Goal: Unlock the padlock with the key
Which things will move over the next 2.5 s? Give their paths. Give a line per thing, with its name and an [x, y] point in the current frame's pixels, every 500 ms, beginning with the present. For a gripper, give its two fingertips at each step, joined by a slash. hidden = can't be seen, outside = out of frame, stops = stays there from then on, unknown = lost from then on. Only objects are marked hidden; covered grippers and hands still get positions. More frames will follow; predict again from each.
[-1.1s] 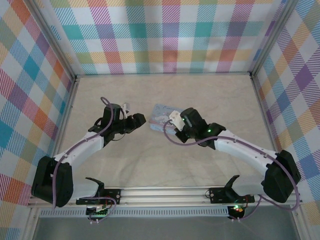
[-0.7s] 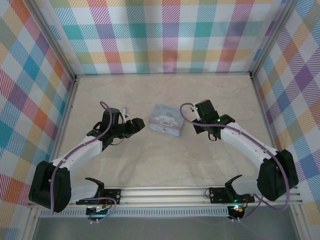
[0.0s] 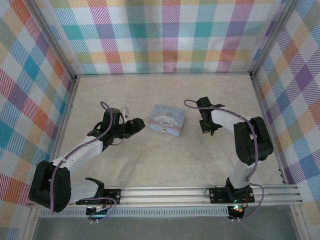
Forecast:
robot's left gripper: [138, 129]/[145, 125] [137, 129]/[144, 125] [120, 120]/[135, 113] [96, 122]/[113, 118] [99, 122]/[116, 120] [101, 119]/[118, 117]
robot's right gripper: [212, 128]/[212, 128] [208, 128]/[214, 126] [205, 113]/[224, 113] [213, 115]/[231, 115] stops

